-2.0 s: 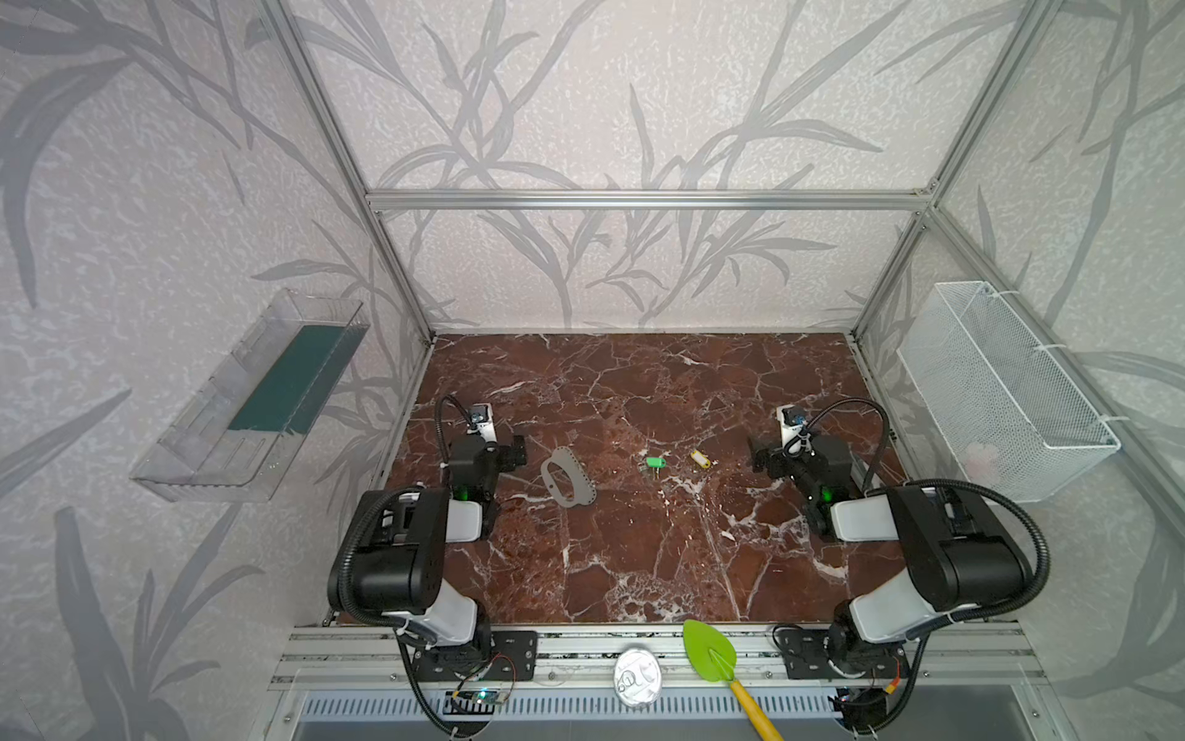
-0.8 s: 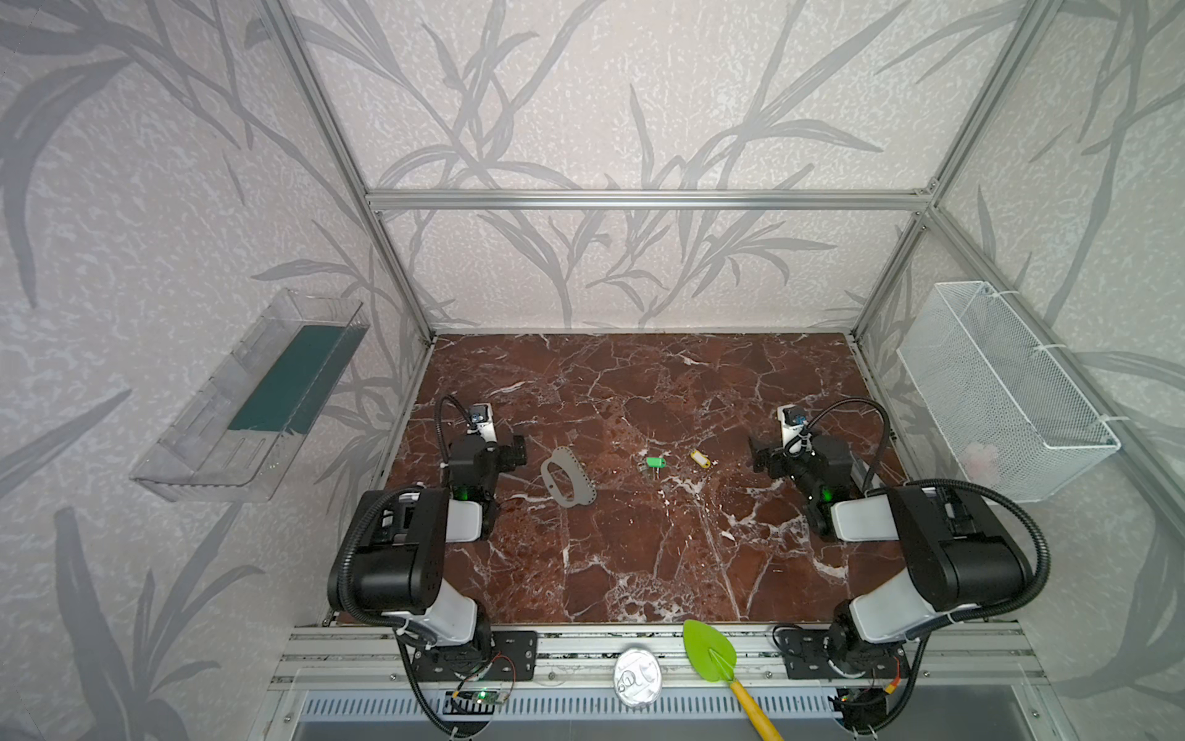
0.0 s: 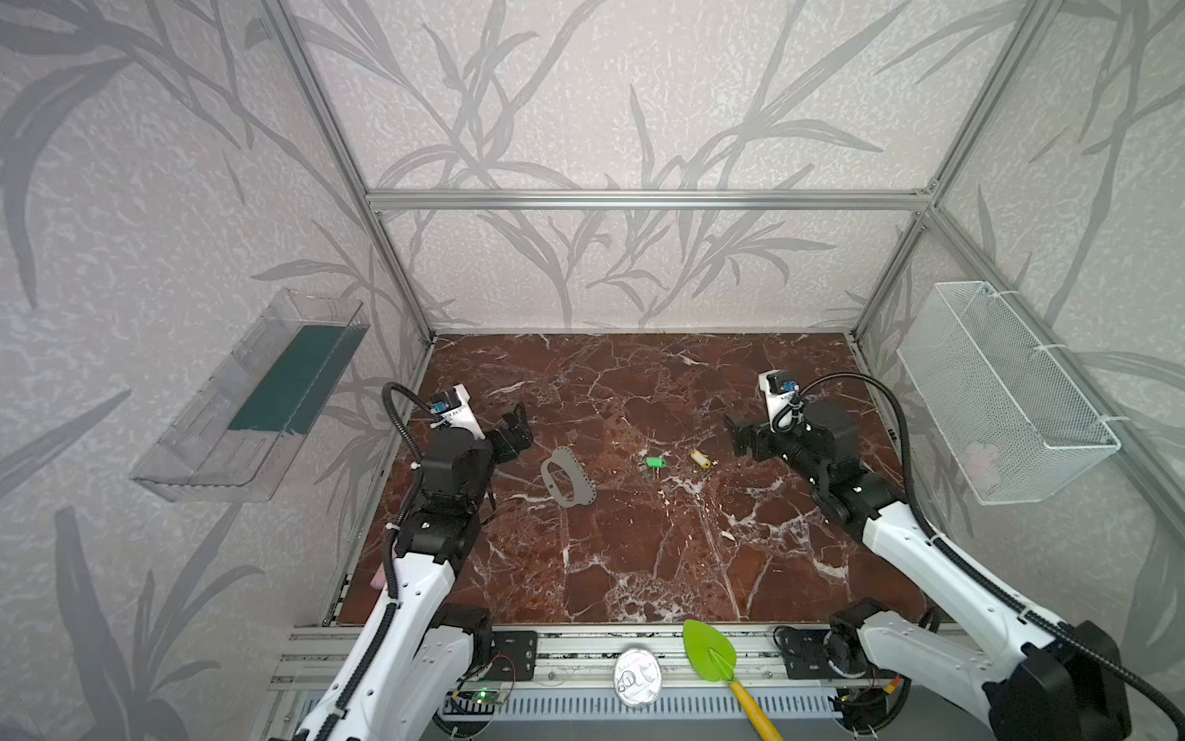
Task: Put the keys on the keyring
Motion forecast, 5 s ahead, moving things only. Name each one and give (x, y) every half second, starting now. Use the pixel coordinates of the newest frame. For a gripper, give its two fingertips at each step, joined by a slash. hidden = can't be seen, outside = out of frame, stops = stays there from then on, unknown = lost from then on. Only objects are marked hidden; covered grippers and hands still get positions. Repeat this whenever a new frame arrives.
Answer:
left gripper: (520, 406)/(531, 432) (572, 471)/(574, 496) (594, 475)/(590, 497) (613, 478)/(605, 498) (615, 480)/(607, 498) stops
right gripper: (726, 417)/(735, 450) (702, 454)/(713, 482) (710, 457)/(721, 486) (717, 459)/(728, 489) stops

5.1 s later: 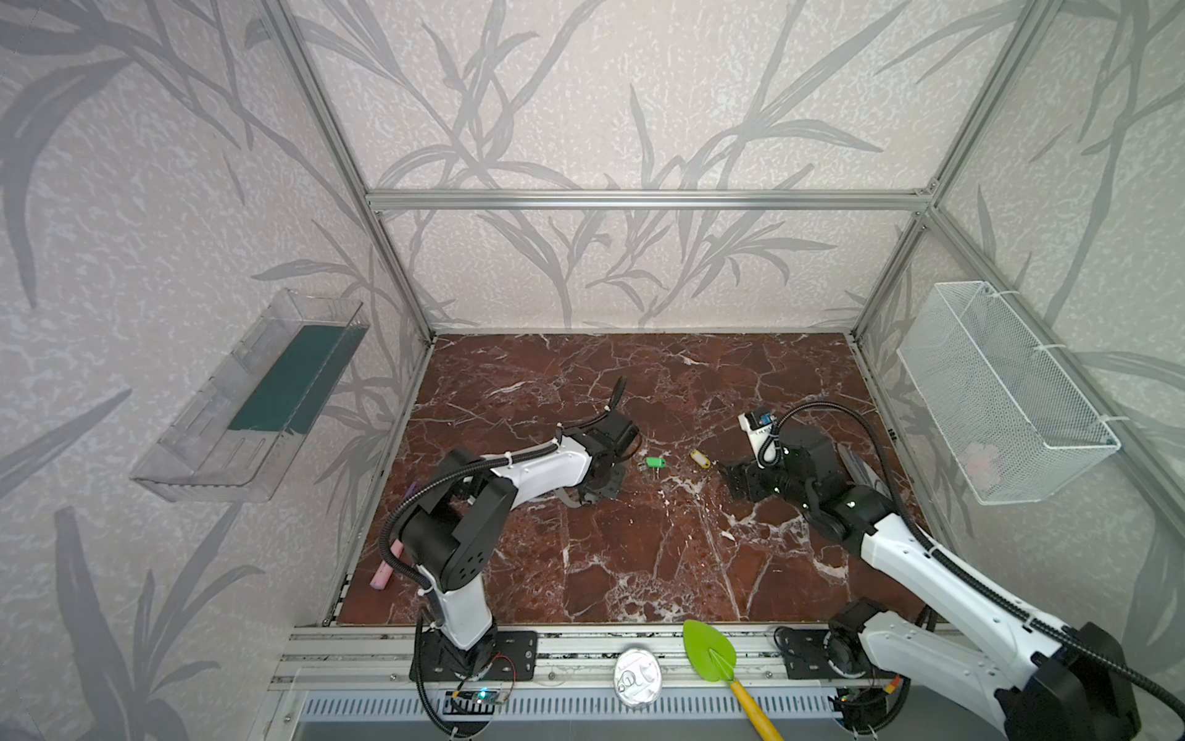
grey metal keyring plate: (585, 484) hidden hidden (645, 490) (641, 485) hidden hidden hidden hidden hidden hidden
left gripper: (622, 476)/(615, 495) (624, 467)/(619, 485) (635, 461)/(632, 470) (652, 468)/(650, 473) (652, 463)/(650, 469) (644, 463)/(642, 471) (642, 495)/(642, 506) (648, 502)/(650, 513) stops
right gripper: (717, 463)/(729, 493) (711, 466)/(724, 496) (684, 477)/(700, 502) (671, 473)/(686, 493) (676, 472)/(687, 484) (693, 462)/(702, 477) (700, 465)/(708, 479) (692, 466)/(700, 481) (678, 480)/(687, 494) (663, 479)/(667, 492) (662, 476)/(666, 489)

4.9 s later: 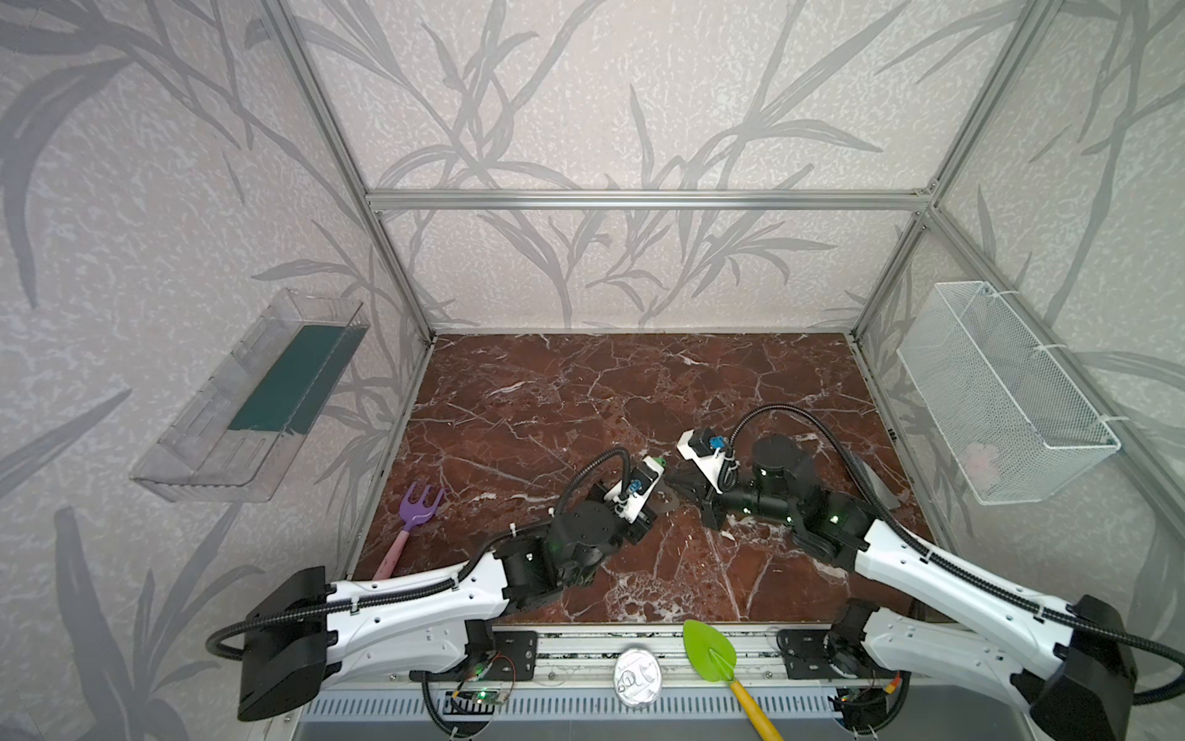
grey metal keyring plate: hidden hidden hidden hidden hidden hidden (617, 458) (621, 453) (626, 450) (629, 450) (641, 421)
left gripper: (654, 502)/(655, 513) (648, 487)/(652, 495) (643, 473)/(648, 478) (639, 465)/(644, 469) (626, 454)/(631, 458) (620, 452)/(626, 456) (608, 443)/(613, 446) (606, 437)/(614, 441) (609, 437)/(617, 441) (611, 437)/(618, 441) (587, 439)/(613, 439)
right gripper: (663, 476)/(667, 489) (661, 476)/(664, 488) (658, 476)/(660, 488) (657, 480)/(659, 489) (650, 528)/(655, 537) (646, 521)/(654, 530) (632, 516)/(640, 525) (623, 493)/(628, 502) (639, 456)/(643, 465) (637, 458)/(641, 465) (663, 426)/(667, 433)

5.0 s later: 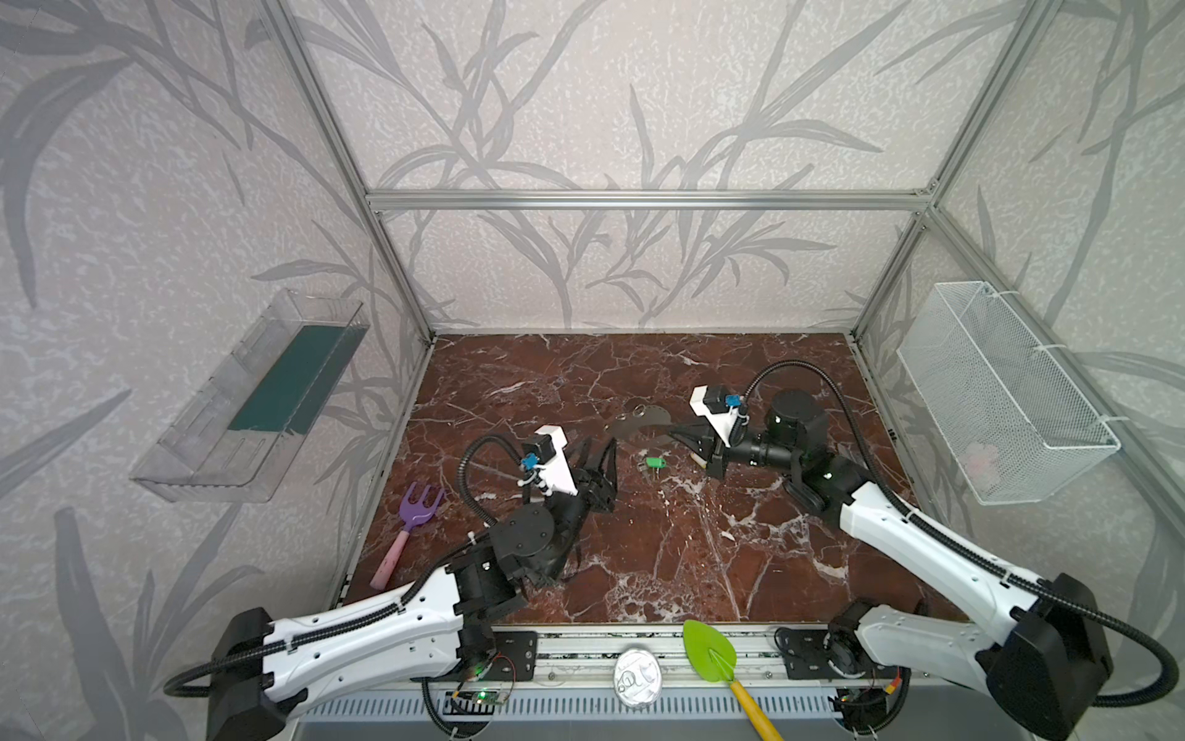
left gripper: (587, 439)/(613, 439) (602, 444)/(621, 446) (621, 450)/(632, 456) (638, 452)/(643, 460) stops

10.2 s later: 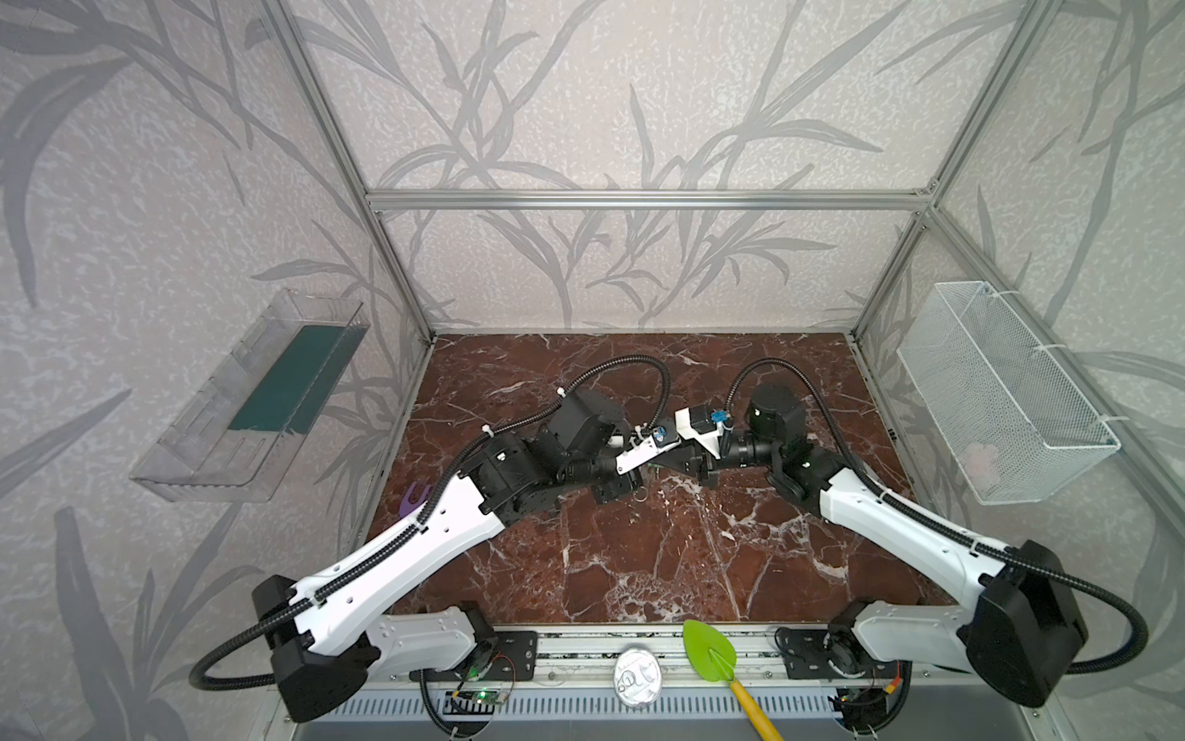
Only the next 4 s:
right gripper: (652, 450)/(655, 459) (651, 449)/(654, 458) (650, 448)/(654, 458) (653, 432)/(657, 440) stops

